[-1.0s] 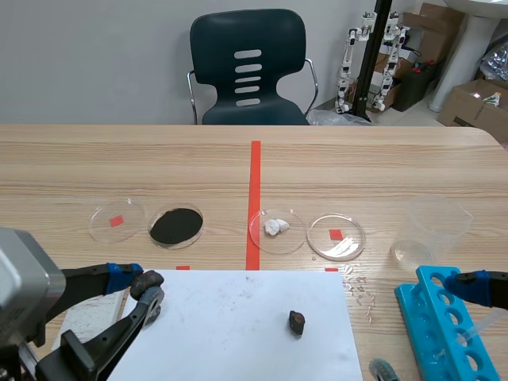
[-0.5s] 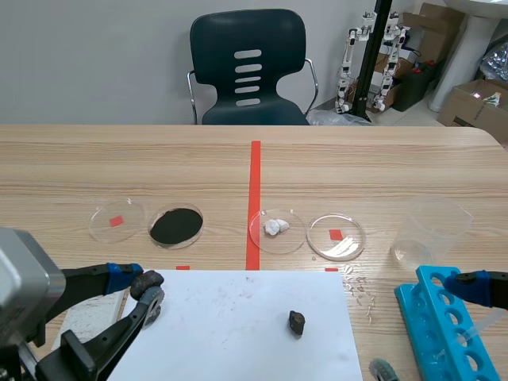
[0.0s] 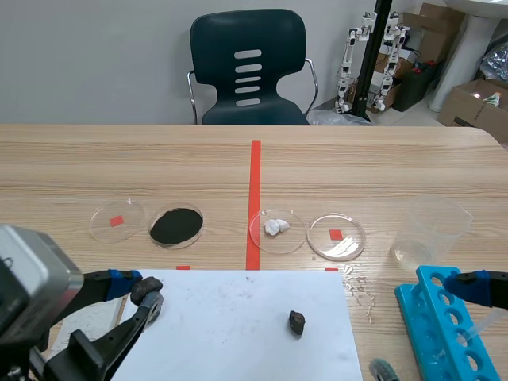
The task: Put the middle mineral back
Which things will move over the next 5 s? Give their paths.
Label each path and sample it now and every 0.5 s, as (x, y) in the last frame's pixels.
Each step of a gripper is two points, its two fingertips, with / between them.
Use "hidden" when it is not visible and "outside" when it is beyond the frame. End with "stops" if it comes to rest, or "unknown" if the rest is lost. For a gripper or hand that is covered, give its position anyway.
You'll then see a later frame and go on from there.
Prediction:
dark gray mineral rock: (146, 291) hidden hidden hidden hidden hidden (218, 305) stops
robot's left gripper: (139, 284)/(150, 294) (178, 285)/(189, 290) (188, 300)/(199, 301) (219, 292)/(229, 294) (215, 290)/(225, 292) (216, 300)/(227, 302) (186, 287)/(253, 295) (184, 278)/(252, 285) stops

